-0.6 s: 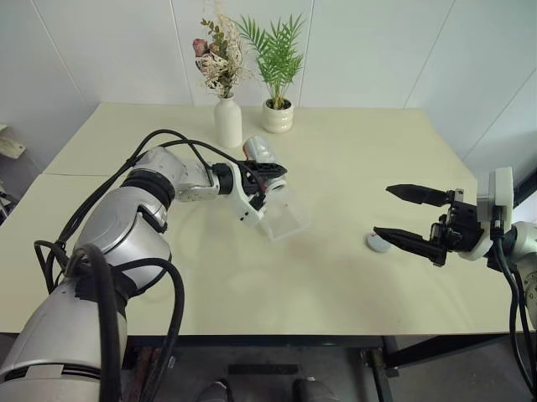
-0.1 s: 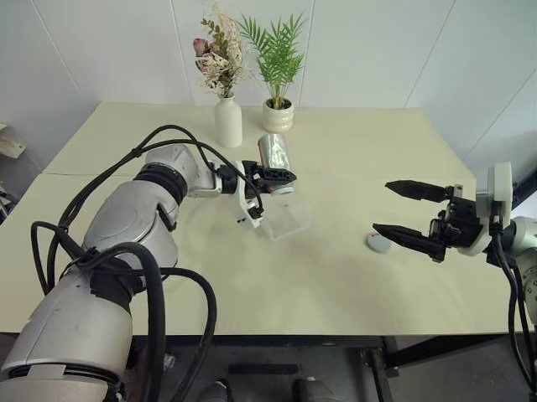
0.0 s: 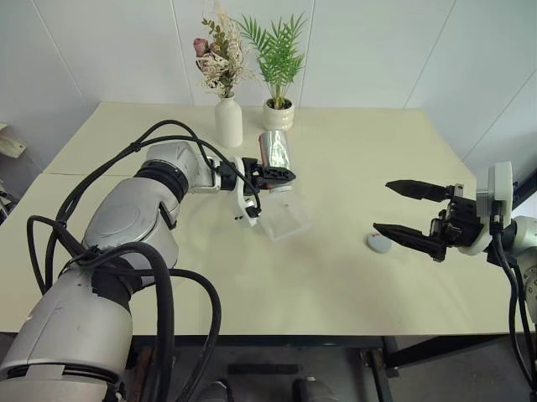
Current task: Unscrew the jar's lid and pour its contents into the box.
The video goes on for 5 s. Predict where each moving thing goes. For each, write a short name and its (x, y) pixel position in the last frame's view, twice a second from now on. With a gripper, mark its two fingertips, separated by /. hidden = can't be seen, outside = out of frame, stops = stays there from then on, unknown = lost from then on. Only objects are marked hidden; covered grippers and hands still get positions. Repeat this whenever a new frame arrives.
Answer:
silver jar with red label: (276, 162) (279, 165) (282, 165) (282, 151) (280, 148) (281, 151) (263, 133) (220, 143) (206, 166) (209, 186) (208, 199)
left gripper: (295, 176)/(289, 183) (295, 184)/(289, 185) (295, 188)/(289, 184) (295, 176)/(290, 173) (292, 172)/(287, 169) (296, 173)/(290, 173) (275, 135)/(276, 150) (216, 124)/(233, 138) (199, 147)/(222, 154) (207, 173)/(231, 179) (209, 188)/(234, 194)

